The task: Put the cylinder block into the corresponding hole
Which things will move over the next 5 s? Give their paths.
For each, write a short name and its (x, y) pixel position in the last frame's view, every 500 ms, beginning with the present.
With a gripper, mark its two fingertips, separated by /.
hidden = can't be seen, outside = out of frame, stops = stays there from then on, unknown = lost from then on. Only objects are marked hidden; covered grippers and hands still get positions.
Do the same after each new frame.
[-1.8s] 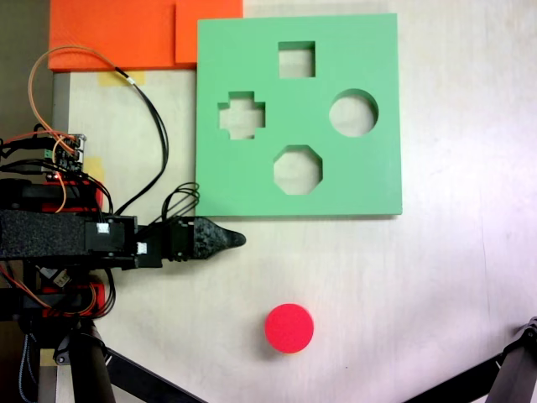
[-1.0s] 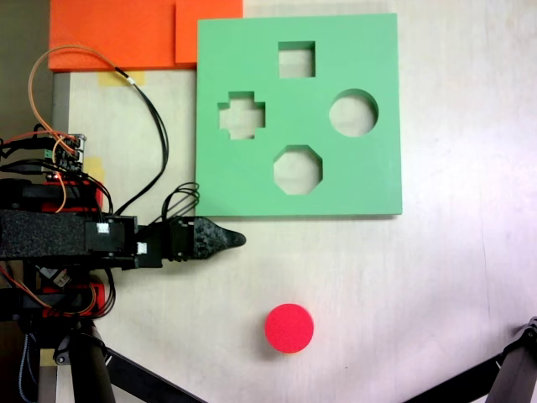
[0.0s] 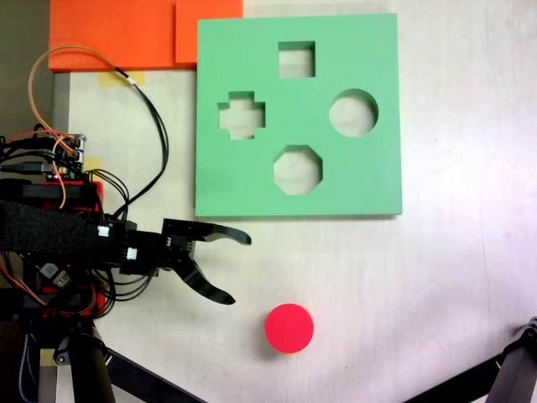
red cylinder block: (289, 328) (289, 328) (289, 328) (290, 327) (301, 323) (314, 318) (315, 320) (344, 326) (344, 326) (346, 328) (349, 331)
black robot gripper: (249, 241)/(233, 301) (250, 267)/(202, 339) (278, 285)/(229, 353) (300, 297)/(259, 357) (309, 295)/(285, 344) (313, 291)/(290, 340) (327, 295)/(290, 357) (334, 294)/(320, 337) (341, 298)/(308, 358) (353, 303)/(323, 360) (364, 308)/(338, 363)

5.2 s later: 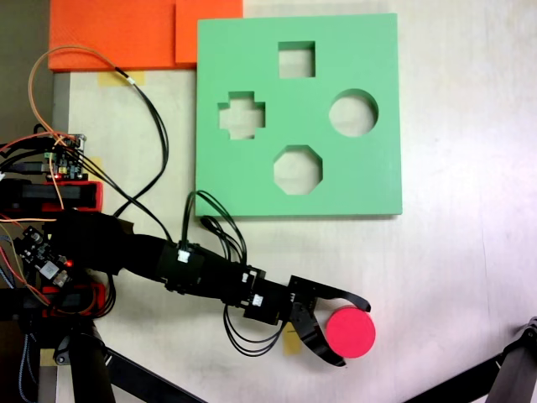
red cylinder block: (350, 332) (333, 314) (352, 191) (347, 124) (360, 102) (363, 97) (357, 102) (356, 107) stops
black robot gripper: (369, 310)/(344, 364) (352, 290)/(328, 348) (358, 160)/(362, 226) (347, 94)/(367, 154) (357, 74)/(380, 128) (362, 67)/(385, 119) (362, 71)/(386, 123) (338, 83)/(360, 146) (302, 170)/(312, 199) (268, 242)/(268, 243) (244, 250)/(244, 249)

